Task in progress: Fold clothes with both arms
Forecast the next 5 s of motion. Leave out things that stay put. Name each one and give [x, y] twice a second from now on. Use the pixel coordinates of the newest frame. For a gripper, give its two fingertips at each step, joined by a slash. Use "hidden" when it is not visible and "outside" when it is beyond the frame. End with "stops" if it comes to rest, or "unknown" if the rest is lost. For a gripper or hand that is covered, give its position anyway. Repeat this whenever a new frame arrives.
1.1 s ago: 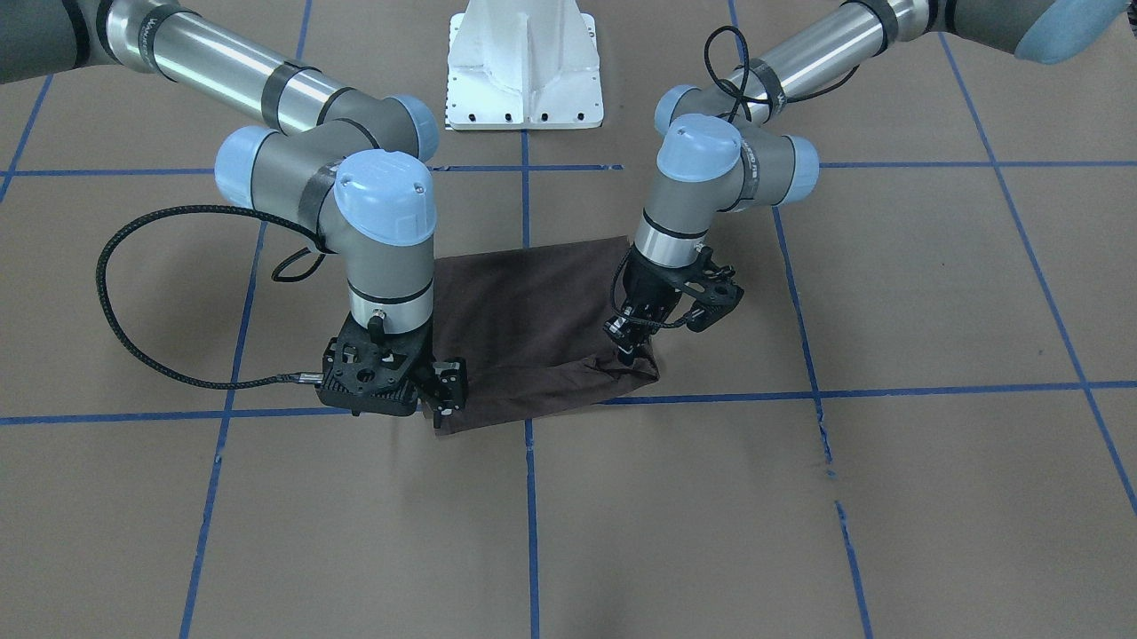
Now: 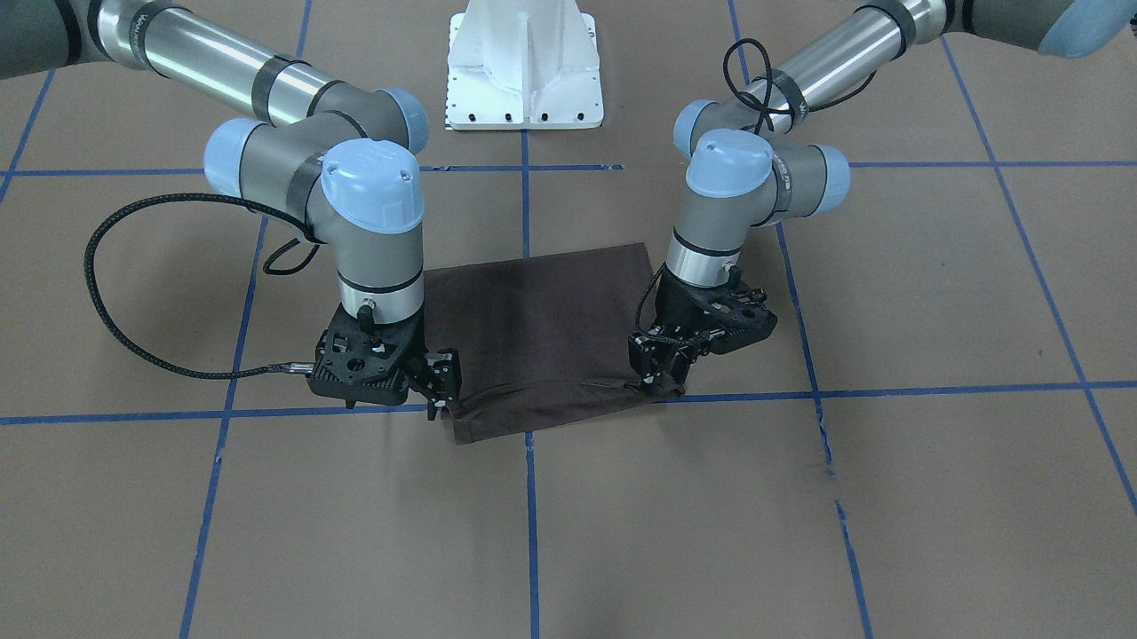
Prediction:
robot's left gripper: [672, 384]/[652, 392] [660, 354]/[606, 365] [647, 350]/[589, 360] [689, 386]/[630, 399] [730, 416]/[668, 431] [737, 382]/[670, 388] [897, 338]/[817, 329] [1121, 312]/[1027, 294] outside outside outside/[1131, 208]
robot's right gripper: [431, 415]/[357, 405] [434, 411]/[360, 401] [434, 409]/[361, 400] [434, 408]/[361, 398] [435, 406]/[362, 397] [396, 395]/[318, 393] [159, 360]/[62, 373] outside outside outside outside

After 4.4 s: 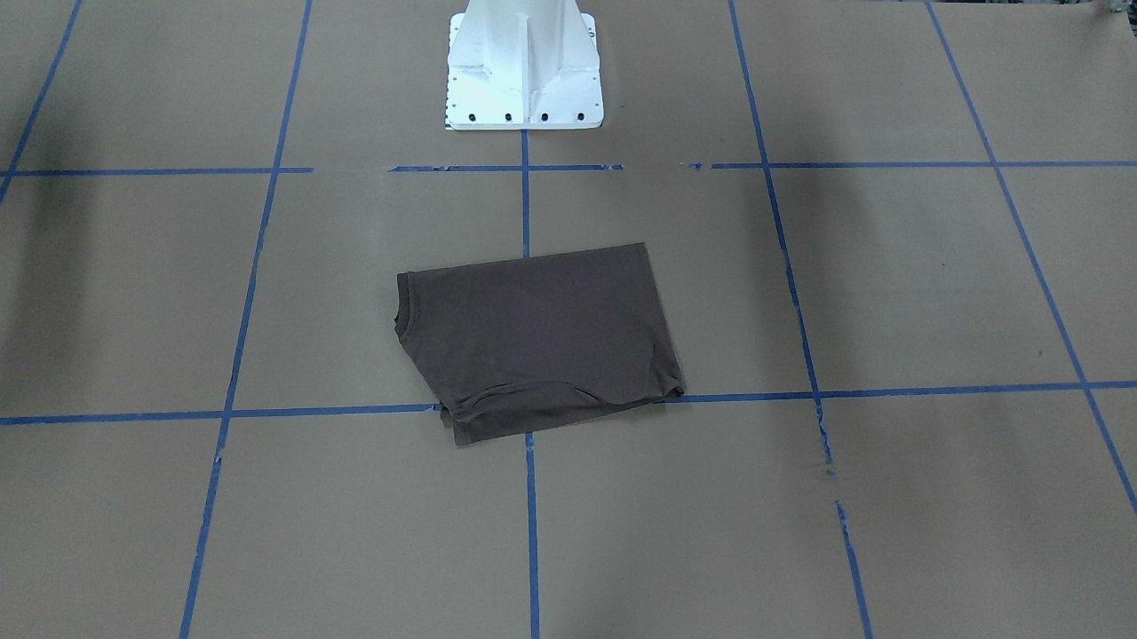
robot's left gripper: outside outside/[1132, 208] outside/[1132, 206] outside outside outside outside stops

